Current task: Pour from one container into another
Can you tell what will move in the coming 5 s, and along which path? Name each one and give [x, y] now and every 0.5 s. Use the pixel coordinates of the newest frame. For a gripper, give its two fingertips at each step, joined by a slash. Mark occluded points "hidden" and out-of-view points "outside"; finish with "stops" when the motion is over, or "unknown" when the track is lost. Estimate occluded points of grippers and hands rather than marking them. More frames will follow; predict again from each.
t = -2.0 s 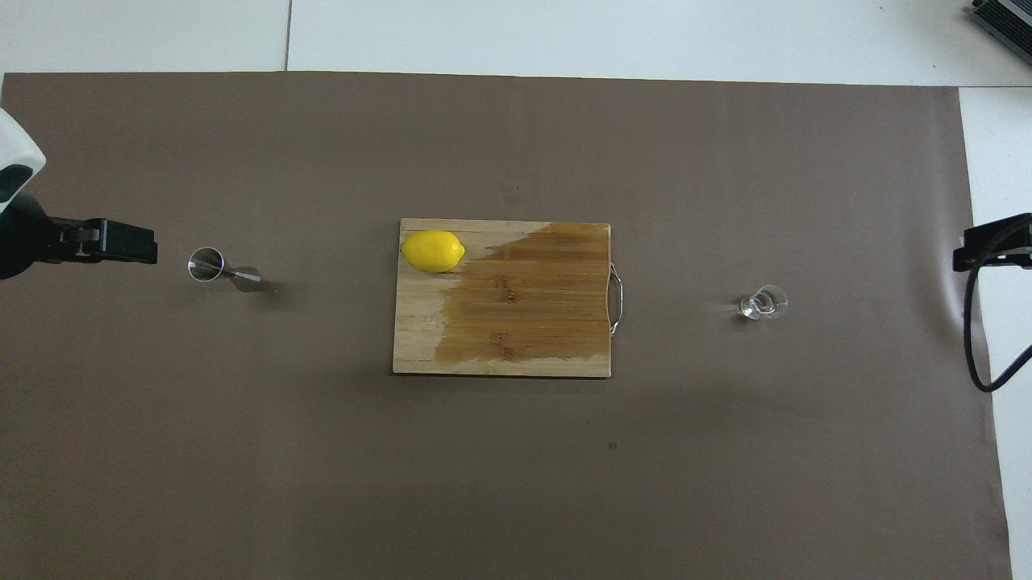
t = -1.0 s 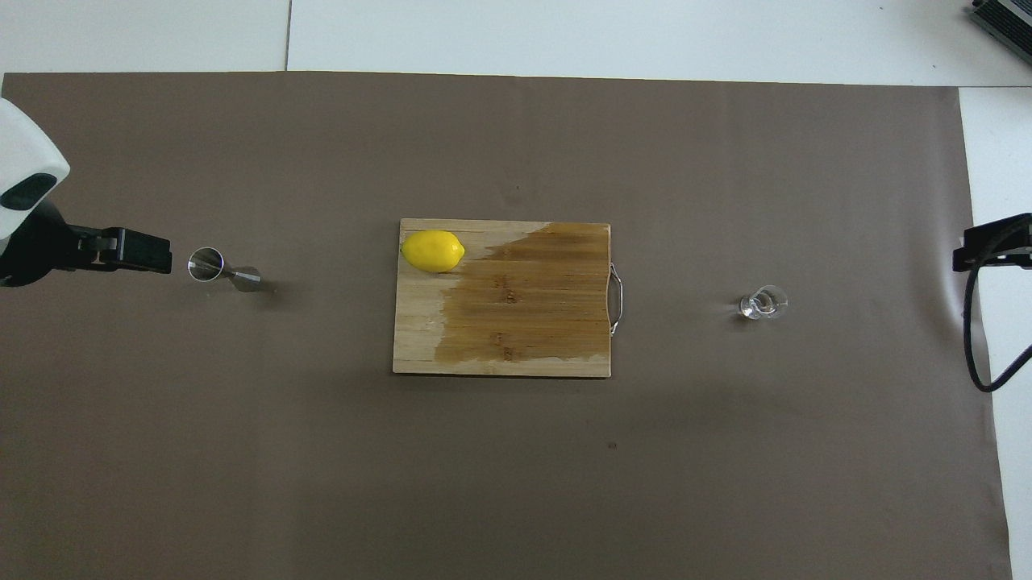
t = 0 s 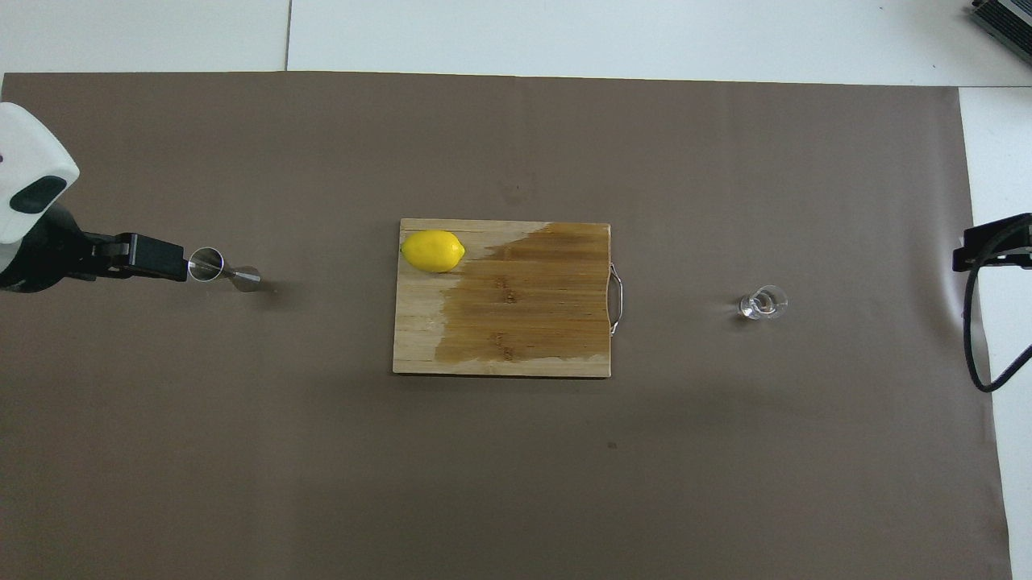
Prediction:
left gripper: [184, 258]/[189, 271] [188, 269]/[135, 306] [197, 250]/[151, 323] [190, 223]/[158, 310] [174, 200]/[153, 288] [161, 189]/[148, 273] [169, 195]/[157, 274] [177, 202]/[165, 277] [188, 207]/[176, 279] [195, 213]/[184, 281] [199, 216]/[189, 284]

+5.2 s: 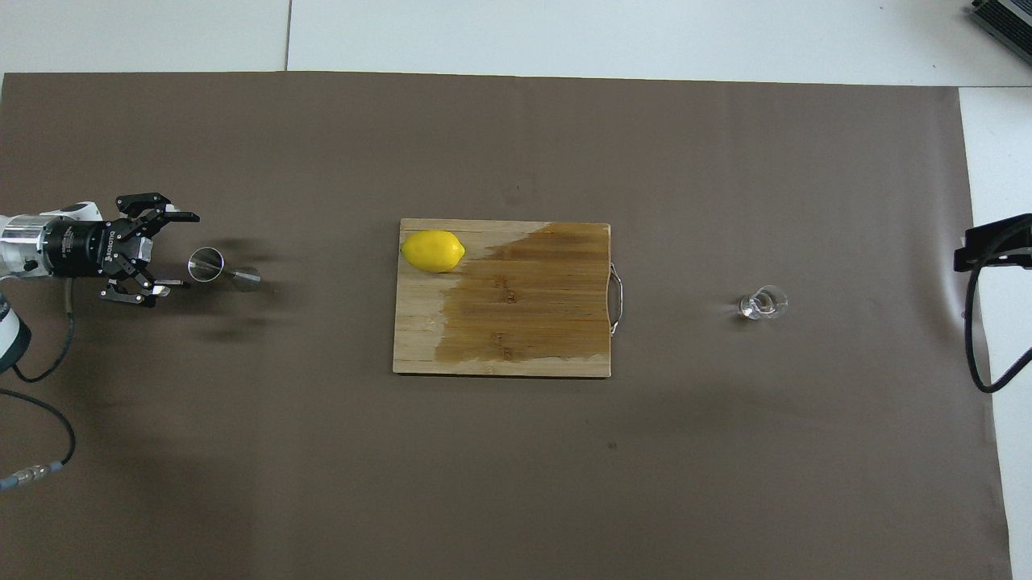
left gripper: [200, 217]/[190, 285] [213, 233]/[198, 298] [216, 237]/[202, 301] [216, 237]/[202, 302] [219, 239]/[206, 303] [224, 242]/[211, 306] [221, 240]/[210, 304] [224, 240]/[211, 303] [224, 247]/[216, 292] [227, 241]/[220, 278] [231, 227]/[224, 266]

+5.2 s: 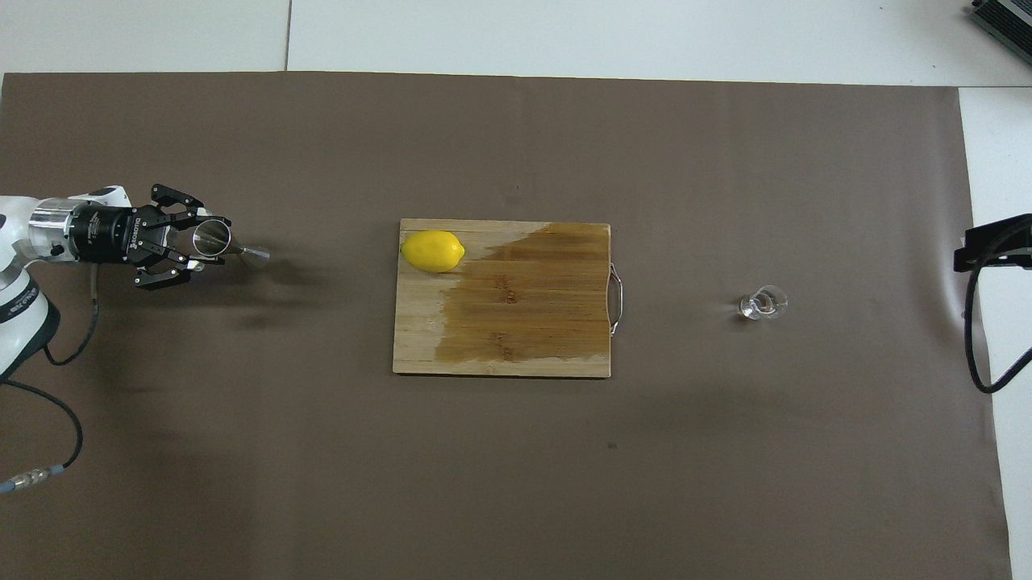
steel jigger: [229, 246] [268, 224] [321, 229] [399, 249] [457, 260] [485, 267] [491, 273] [500, 278] [514, 278] [529, 274] [544, 274]
left gripper: [232, 222]/[226, 261] [274, 199]/[268, 243] [327, 203]/[323, 248] [404, 225]/[401, 269] [463, 237]/[461, 280] [491, 246]/[489, 288] [497, 252]/[496, 293] [506, 257]/[505, 298] [520, 257]/[519, 297] [535, 254]/[535, 294] [550, 254]/[549, 295]

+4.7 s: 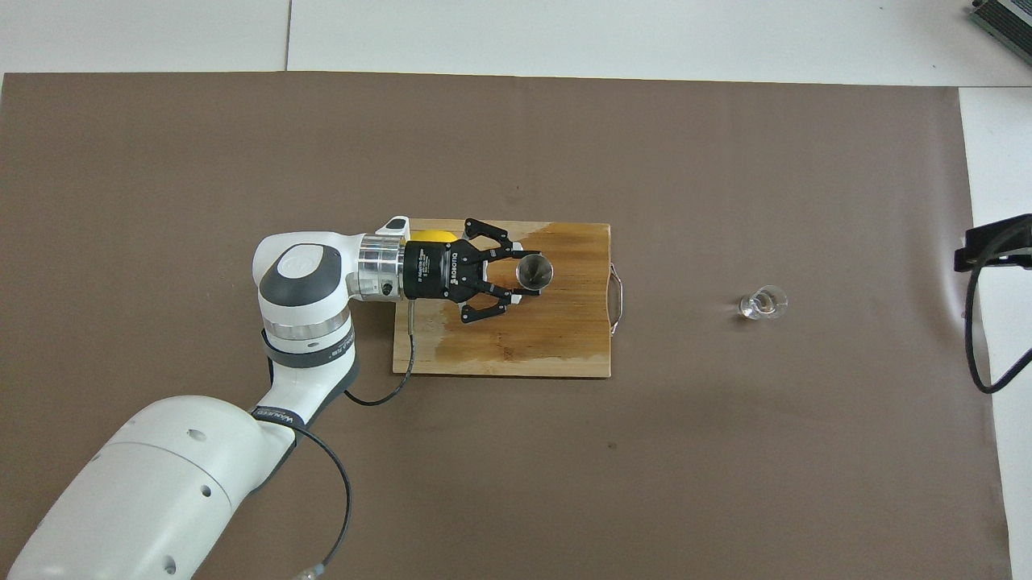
steel jigger: [534, 272] [548, 275] [557, 279] [564, 282] [564, 282] [565, 282] [566, 282] [570, 285] [571, 285] [570, 285] [563, 282]
left gripper: [540, 253]/[540, 293] [554, 256]/[552, 296] [563, 260]/[562, 300] [569, 263]/[569, 303] [569, 263]/[569, 303] [570, 263]/[570, 303] [574, 263]/[572, 301] [577, 267]/[577, 304] [578, 267]/[577, 304] [578, 267]/[577, 305] [574, 257]/[572, 313]

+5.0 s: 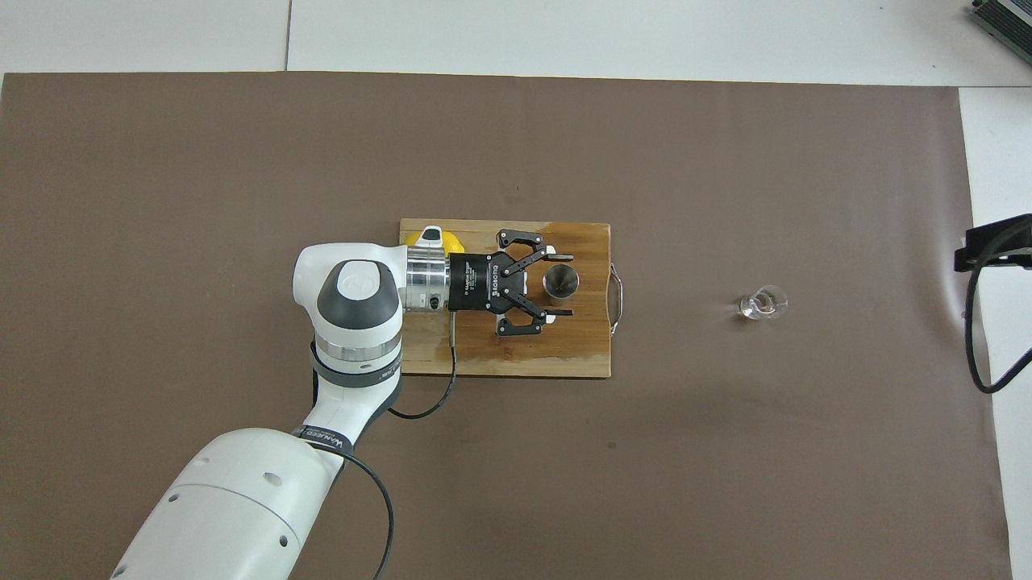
left gripper: [574, 258]/[572, 313] [566, 250]/[566, 317] [543, 236]/[543, 303] [506, 218]/[504, 288] [413, 195]/[401, 266] [324, 203]/[294, 266] [265, 212]/[217, 257] [234, 210]/[190, 242] [216, 199]/[197, 219] [206, 195]/[203, 208] [210, 202]/[207, 216]
right gripper: [964, 243]/[953, 259] [964, 243]/[953, 259] [964, 243]/[953, 259] [964, 243]/[953, 259] [966, 244]/[954, 259] [953, 253]/[939, 262] [909, 255]/[878, 277] [881, 251]/[843, 296] [825, 270]/[804, 322] [788, 281]/[777, 337] [781, 278]/[769, 335]

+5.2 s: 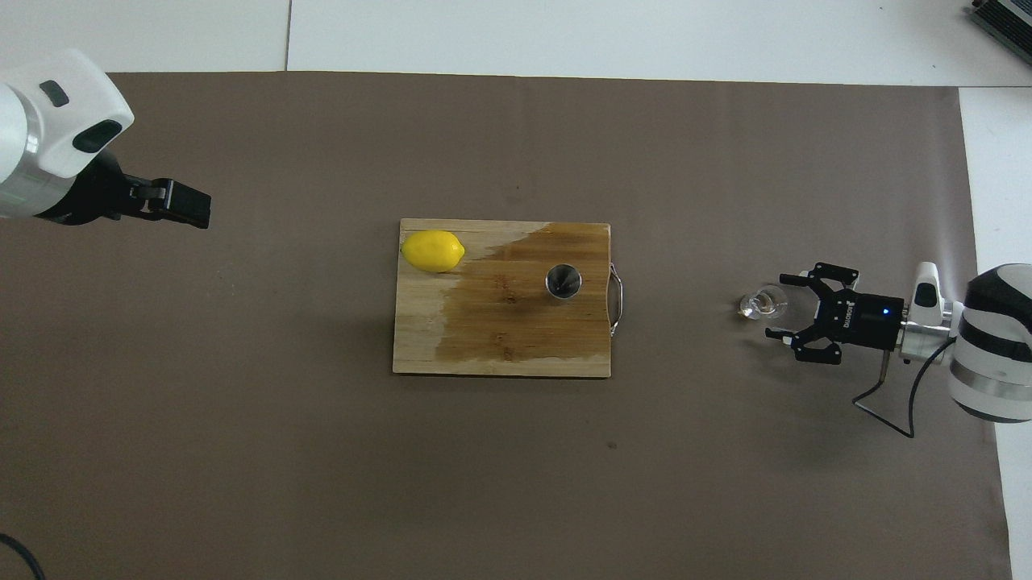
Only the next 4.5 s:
small clear glass: [763, 303] [763, 303] [763, 303] [764, 300] [758, 297] [738, 254] [677, 233] [642, 242] [622, 257] [610, 270]
left gripper: [211, 205]/[208, 219] [171, 205]/[173, 221] [159, 207]/[163, 223] [141, 212]/[148, 228] [121, 217]/[130, 233] [118, 220]/[128, 236] [159, 229]/[164, 245] [178, 232]/[181, 248] [184, 232]/[187, 248] [191, 235]/[195, 251]
right gripper: [779, 277]/[766, 333] [770, 272]/[755, 327] [765, 273]/[752, 324] [760, 278]/[750, 316] [752, 277]/[743, 313] [732, 234]/[722, 270] [671, 210]/[660, 249] [637, 219]/[626, 260] [618, 238]/[609, 278] [610, 254]/[599, 294]

